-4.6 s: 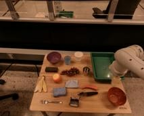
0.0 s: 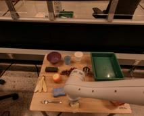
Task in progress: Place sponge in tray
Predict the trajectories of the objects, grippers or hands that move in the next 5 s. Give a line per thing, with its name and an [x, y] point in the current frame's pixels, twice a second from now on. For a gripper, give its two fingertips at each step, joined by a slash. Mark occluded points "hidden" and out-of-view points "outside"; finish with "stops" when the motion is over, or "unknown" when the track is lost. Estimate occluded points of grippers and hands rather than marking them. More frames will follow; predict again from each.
robot's right gripper: [75, 110]/[70, 91] [69, 113]/[65, 94] [68, 112]/[63, 93] [64, 108]/[59, 91] [63, 97]/[58, 82] [62, 98]/[57, 84] [57, 99]/[53, 84] [58, 99]/[55, 85] [60, 99]/[56, 84] stops

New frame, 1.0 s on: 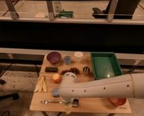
robot's right gripper: [68, 112]/[63, 93] [64, 108]/[59, 91] [63, 97]/[58, 82] [62, 98]/[57, 84] [57, 99]/[53, 84] [58, 99]/[55, 85] [60, 99]/[56, 84] [59, 99]/[56, 84] [60, 98]/[56, 84] [60, 98]/[56, 84] [59, 97]/[57, 86]

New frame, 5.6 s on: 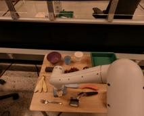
blue sponge: [60, 92] [64, 89] [69, 87] [74, 85] [78, 82] [83, 80] [88, 77] [92, 75] [96, 73] [98, 72] [99, 71]
robot's right gripper: [58, 91]/[58, 90] [57, 91]/[57, 91] [58, 89]/[58, 88] [72, 80]/[72, 80] [84, 74]/[84, 73] [86, 74]/[85, 73] [89, 74]/[88, 72] [91, 73]/[91, 72] [94, 72]/[94, 71] [96, 71]/[96, 71] [97, 71]/[97, 70]

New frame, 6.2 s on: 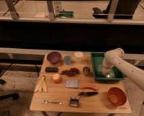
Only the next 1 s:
blue sponge: [104, 69] [105, 68] [106, 66]
robot's right gripper: [103, 68]/[103, 67] [106, 66]/[106, 65] [105, 65]/[105, 64]

